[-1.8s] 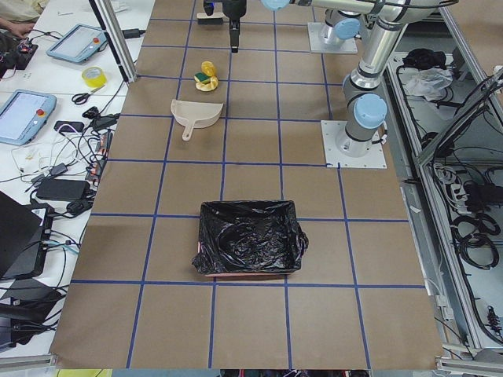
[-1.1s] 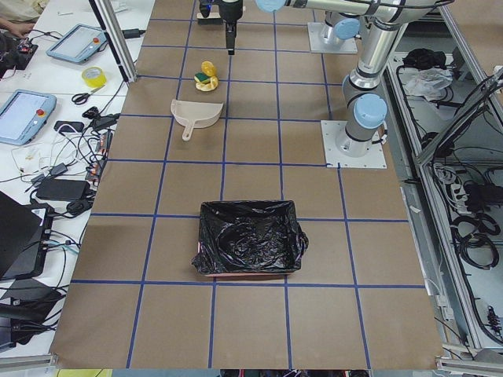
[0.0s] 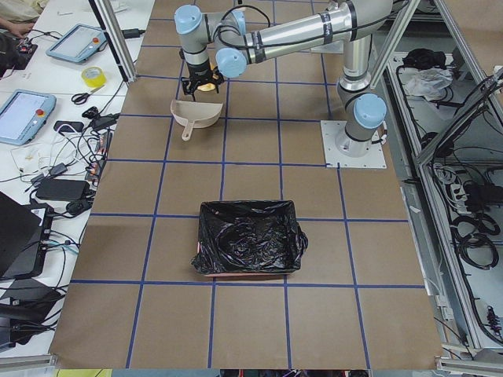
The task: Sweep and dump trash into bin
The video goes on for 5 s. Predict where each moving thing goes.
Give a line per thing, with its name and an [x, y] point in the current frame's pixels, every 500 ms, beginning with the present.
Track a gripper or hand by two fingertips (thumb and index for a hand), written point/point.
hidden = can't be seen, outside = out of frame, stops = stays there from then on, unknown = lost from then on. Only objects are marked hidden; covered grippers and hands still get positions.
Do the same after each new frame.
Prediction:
beige hand brush with black bristles: hidden hidden [217, 16] [217, 16] [216, 14] [215, 13] [217, 20] [220, 30] [222, 40] [221, 48] [220, 56]
robot's left gripper: [195, 100]/[217, 93] [184, 116]/[206, 116] [180, 128]/[201, 129] [177, 133]/[198, 134] [180, 136]/[196, 137] [180, 137]/[196, 137] [180, 137]/[195, 136] [183, 136]/[191, 136] stops
robot's right gripper: [240, 5]/outside [233, 10]/[230, 1] [236, 15]/[232, 6] [239, 17]/[236, 9] [239, 16]/[238, 12] [238, 13]/[237, 10] [241, 15]/[241, 11] [245, 29]/[245, 26] [247, 45]/[248, 41] [246, 52]/[247, 48] [244, 61]/[245, 57]

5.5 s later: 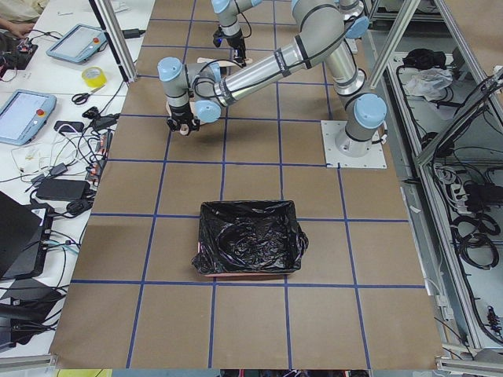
beige hand brush with black bristles: [219, 64] hidden hidden hidden hidden [216, 90] [210, 63] [206, 39] [209, 27] [213, 16] [216, 13]
robot's right gripper: [244, 67]/[245, 64] [243, 74]/[244, 70] [242, 83]/[243, 80] [241, 95]/[242, 91] [239, 102]/[240, 98] [238, 105]/[238, 102] [234, 74]/[234, 70] [231, 37]/[231, 33] [232, 12]/[232, 9] [233, 10]/[233, 7] [239, 13]/[239, 10]

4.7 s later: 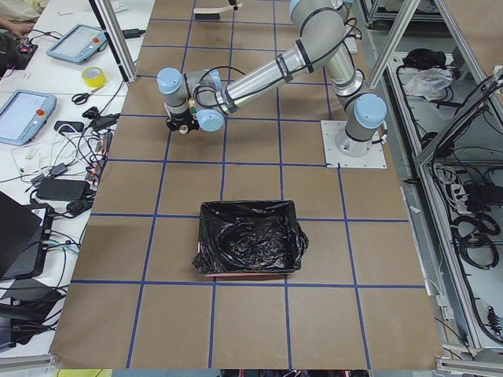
beige dustpan: [193, 110] [191, 110] [189, 110] [190, 116] [190, 122] [196, 133] [217, 162] [239, 191] [246, 216] [250, 240] [255, 247]
yellow potato-shaped toy food: hidden hidden hidden hidden hidden [180, 120] [203, 152] [227, 183] [236, 206] [242, 227] [254, 225]
pale curved croissant: hidden hidden hidden hidden hidden hidden hidden [261, 187] [264, 207] [269, 231] [271, 239]
robot's left gripper: [186, 133]/[188, 133] [186, 132]/[188, 132] [184, 132]/[186, 132] [182, 129]/[184, 129] [189, 141]/[191, 140] [203, 162]/[205, 161] [230, 196]/[233, 196] [249, 231]/[252, 231] [256, 275]/[259, 274] [251, 284]/[254, 284] [244, 284]/[247, 285]
robot's right gripper: [235, 12]/[235, 9] [240, 14]/[240, 11] [241, 15]/[241, 13] [241, 18]/[241, 13] [238, 15]/[238, 7] outside outside outside outside stops

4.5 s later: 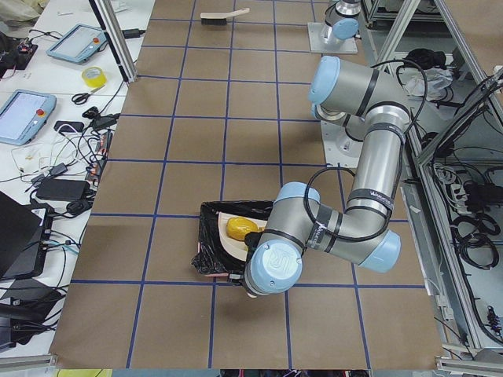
beige dustpan: [251, 242] [255, 247] [260, 253] [263, 254] [265, 251] [266, 248] [266, 246] [266, 244] [265, 236] [260, 209] [238, 169]
yellow potato-shaped toy food: [242, 229] [255, 225] [267, 221] [273, 219] [272, 219] [271, 218] [271, 218] [270, 218] [270, 218] hidden hidden
green and yellow sponge: hidden hidden [254, 250] [254, 246] [254, 238] [255, 231] [257, 226] [259, 223] hidden [262, 235] [262, 235]
pale curved croissant: [269, 232] [271, 239] [273, 246] [275, 247] [277, 241] [279, 235] [279, 236] stops
robot's left gripper: [250, 284]/[253, 284] [243, 284]/[247, 285] [232, 283]/[235, 284] [230, 277]/[233, 279] [230, 265]/[233, 266] [232, 261]/[235, 262] [232, 258]/[235, 259] [230, 257]/[233, 259] [230, 251]/[232, 253] [231, 227]/[234, 229] [217, 186]/[220, 187]

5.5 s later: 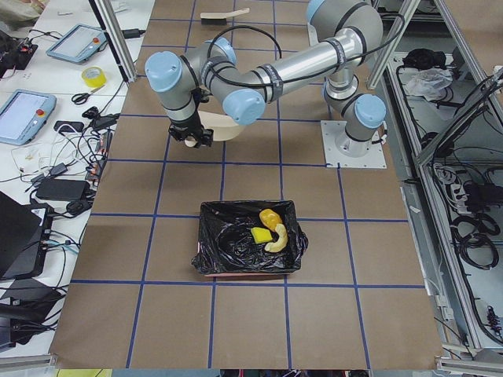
beige dustpan: [217, 128] [202, 107] [196, 102] [195, 106] [195, 109] [195, 111] [196, 112] [196, 114] stops
robot's left gripper: [197, 147]/[199, 147] [185, 122]/[187, 122] [185, 119]/[187, 119] [189, 126]/[191, 126] [191, 129]/[192, 129] [190, 130]/[192, 130] [191, 132]/[193, 132] [189, 129]/[191, 129] [186, 129]/[194, 129] [181, 118]/[196, 116] [191, 83]/[208, 78]

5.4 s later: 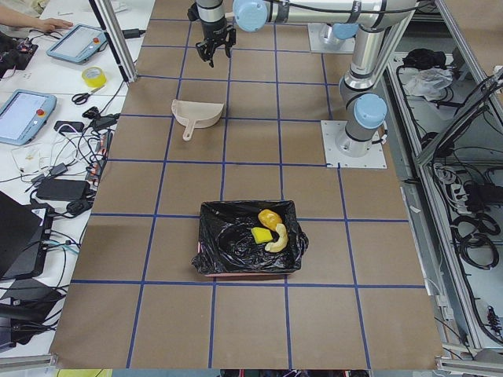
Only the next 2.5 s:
person's hand: [57, 31]/[71, 27] [59, 32]/[71, 28] [53, 30]/[65, 28] [46, 28]/[58, 27] [35, 32]/[45, 29] [24, 36]/[32, 32]
robot's left gripper: [214, 66]/[229, 56] [234, 63]/[243, 50] [243, 65]/[250, 52] stops

